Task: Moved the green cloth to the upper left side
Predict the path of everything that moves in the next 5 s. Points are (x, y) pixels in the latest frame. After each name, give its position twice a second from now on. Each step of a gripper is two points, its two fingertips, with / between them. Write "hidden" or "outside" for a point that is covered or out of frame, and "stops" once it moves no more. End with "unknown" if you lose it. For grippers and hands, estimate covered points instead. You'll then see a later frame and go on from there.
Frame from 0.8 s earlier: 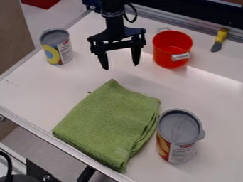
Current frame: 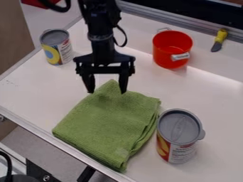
green cloth: (109, 123) (109, 123) (109, 123) (110, 121) (109, 109) (106, 91) (105, 75) (104, 72) (103, 75) stops
black robot gripper: (91, 92)/(123, 93) (95, 118)/(118, 121) (107, 122)/(113, 123) (108, 120)/(115, 122) (107, 109)/(114, 110) (104, 92)/(110, 92) (104, 75)/(110, 75) (103, 70)/(110, 70) (97, 64)/(106, 63) (85, 63)/(106, 60) (78, 70)/(109, 66)

